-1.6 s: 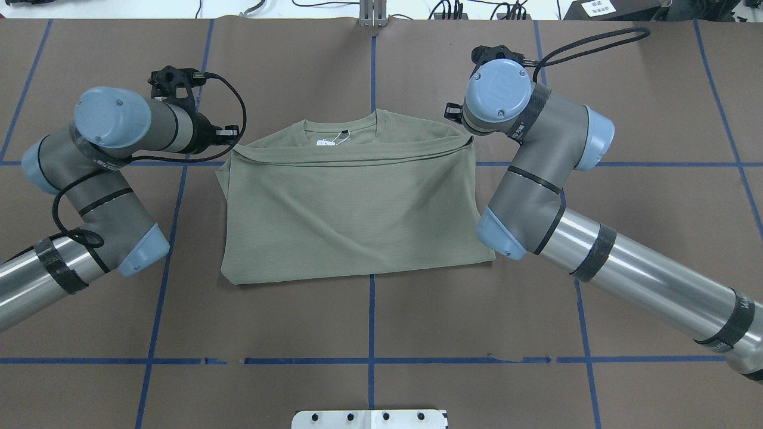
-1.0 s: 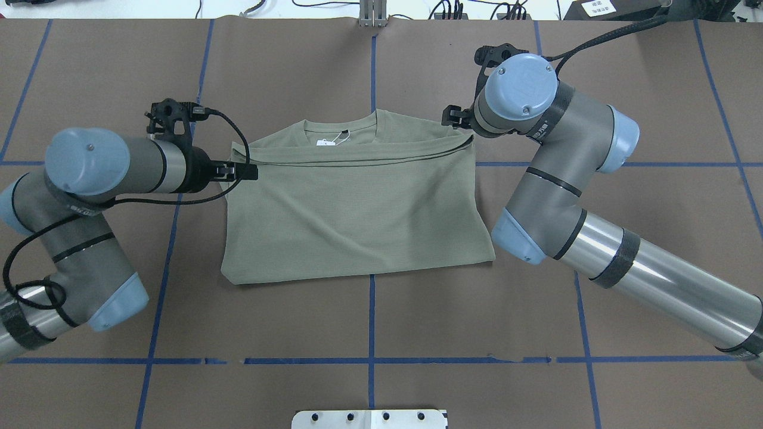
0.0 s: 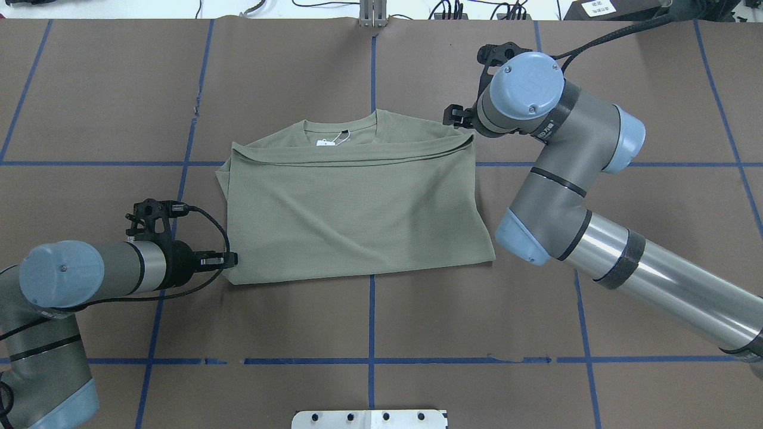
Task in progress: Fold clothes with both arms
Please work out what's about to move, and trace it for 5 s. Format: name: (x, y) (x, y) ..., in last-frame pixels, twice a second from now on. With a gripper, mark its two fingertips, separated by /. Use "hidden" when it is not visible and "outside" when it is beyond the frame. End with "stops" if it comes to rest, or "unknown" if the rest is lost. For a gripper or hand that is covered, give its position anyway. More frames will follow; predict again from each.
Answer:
olive green t-shirt: (355, 200) (355, 200) (355, 200) (351, 197) (334, 186) (318, 173) (307, 163) (295, 153) stops
robot's left gripper: (216, 257)/(239, 257) (228, 267)/(244, 267) (234, 270)/(238, 270) (222, 248)/(223, 249) (181, 169)/(182, 169) (188, 95)/(189, 95) (175, 60)/(177, 61) (168, 56)/(202, 68) (160, 63)/(198, 78) stops
robot's right gripper: (457, 125)/(500, 130) (456, 124)/(500, 130) (456, 124)/(499, 129) (456, 123)/(500, 129) (458, 124)/(502, 130) (457, 125)/(501, 131) (455, 128)/(499, 134) (418, 130)/(461, 139) (371, 132)/(405, 146) (369, 150)/(396, 163) (375, 159)/(399, 170)

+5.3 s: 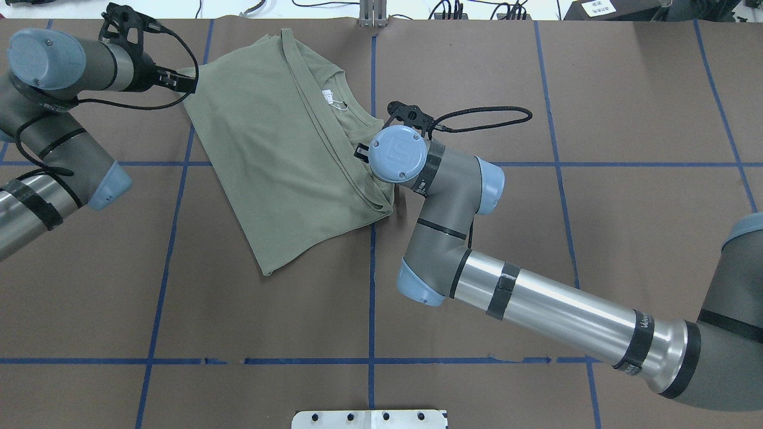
olive green t-shirt: (291, 149) (294, 152) (312, 172) (342, 205) (361, 228) stops
robot's left gripper: (157, 68)/(196, 83) (157, 70)/(195, 85) (156, 73)/(194, 88) (155, 76)/(192, 91) (155, 76)/(193, 91) (155, 76)/(193, 91) (157, 77)/(194, 93) (158, 79)/(196, 94) (163, 84)/(199, 99) stops
robot's right gripper: (376, 163)/(395, 171) (382, 166)/(383, 167) (400, 189)/(401, 189) (423, 266)/(425, 267) (448, 296)/(449, 296) (417, 278)/(451, 284) (396, 280)/(442, 275) (406, 314)/(435, 305) (407, 325)/(431, 317) (416, 322)/(420, 320) (420, 315)/(420, 315)

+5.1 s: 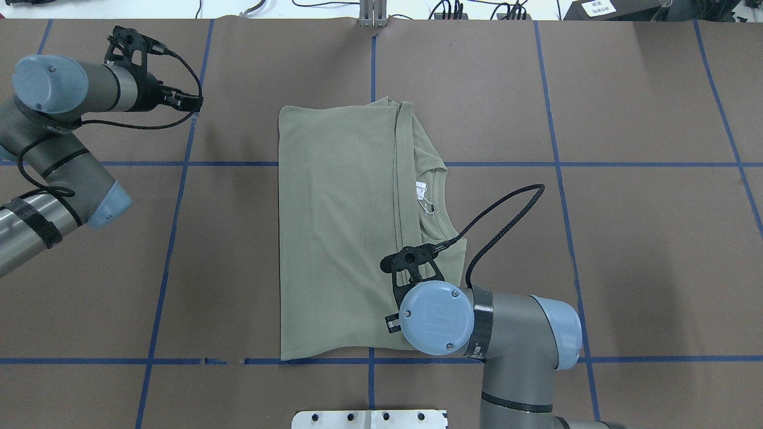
robot's left gripper: (165, 86)/(202, 101) (165, 87)/(201, 101) (165, 87)/(201, 101) (165, 86)/(202, 101) (172, 90)/(208, 103) (198, 120)/(233, 122) (202, 208)/(237, 202) (228, 271)/(271, 265) (256, 320)/(298, 313) (276, 341)/(305, 331) (278, 342)/(306, 330)
robot's right gripper: (421, 313)/(421, 313) (450, 312)/(450, 312) (452, 331)/(453, 331) (433, 328)/(460, 327) (419, 272)/(467, 270) (407, 249)/(452, 260) (424, 242)/(464, 259) (430, 237)/(470, 255) stops

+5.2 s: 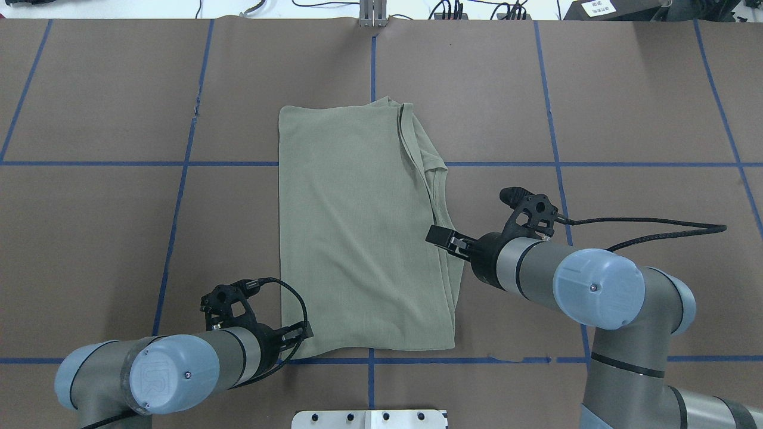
robot's left gripper: (279, 342)/(307, 331) (280, 344)/(308, 333) (288, 343)/(307, 336) (288, 344)/(306, 337) (285, 344)/(304, 337) (283, 346)/(303, 340) (289, 346)/(302, 342) (300, 344)/(301, 344) stops
robot's right gripper: (430, 237)/(469, 255) (430, 237)/(469, 255) (429, 237)/(469, 255) (430, 237)/(469, 256) (431, 236)/(470, 254) (431, 236)/(471, 254) (432, 236)/(471, 255) (431, 254)/(461, 273) (426, 298)/(461, 318) (429, 317)/(462, 336) (427, 318)/(446, 328)

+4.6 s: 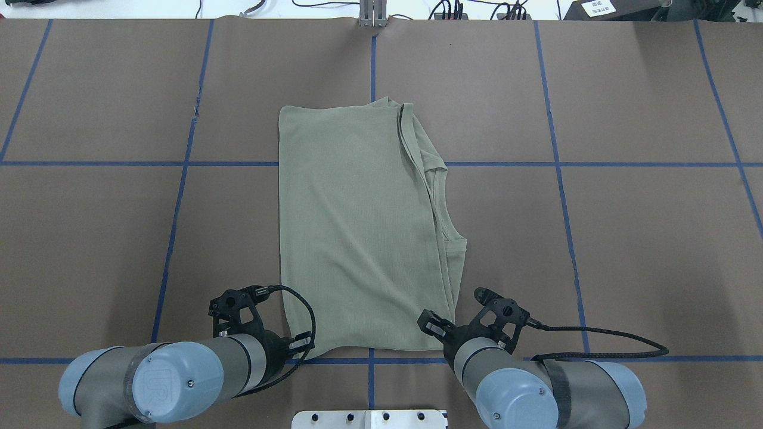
olive green t-shirt: (366, 229) (366, 229) (366, 229) (366, 230) (369, 261) (372, 280) (372, 257) (373, 250) stops
robot's left gripper: (300, 343)/(301, 343) (300, 343)/(301, 343) (301, 343)/(302, 343) (304, 343)/(305, 343) (285, 360)/(285, 360) (282, 331)/(283, 331) (289, 257)/(290, 257) (286, 211)/(286, 211) (296, 207)/(297, 207) (284, 203)/(304, 202) (257, 180)/(300, 182)
robot's right gripper: (429, 317)/(460, 334) (427, 318)/(445, 328) (428, 316)/(444, 325) (432, 311)/(434, 313) (448, 328)/(451, 330) (441, 314)/(444, 316) (427, 252)/(430, 254) (425, 220)/(428, 221) (425, 214)/(428, 216) (429, 191)/(445, 199) (413, 179)/(452, 199)

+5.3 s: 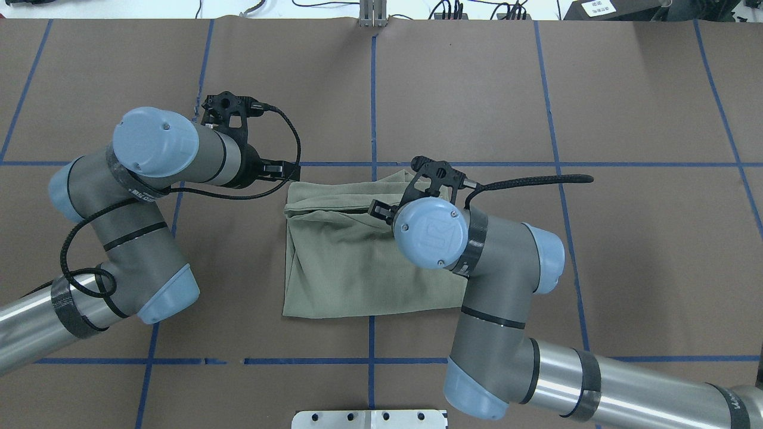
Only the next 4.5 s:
robot's left gripper: (251, 172)/(294, 176) (250, 172)/(293, 176) (247, 173)/(290, 177) (245, 174)/(288, 178) (250, 184)/(292, 187) (275, 234)/(317, 242) (280, 234)/(322, 242) (269, 164)/(310, 168) (241, 121)/(280, 127) (245, 123)/(284, 129)
robot's right gripper: (388, 212)/(429, 229) (383, 237)/(424, 244) (392, 200)/(431, 207) (437, 149)/(474, 155) (428, 131)/(469, 138) (414, 133)/(458, 140) (414, 133)/(458, 140) (416, 134)/(460, 141) (418, 137)/(461, 145) (405, 168)/(445, 178)

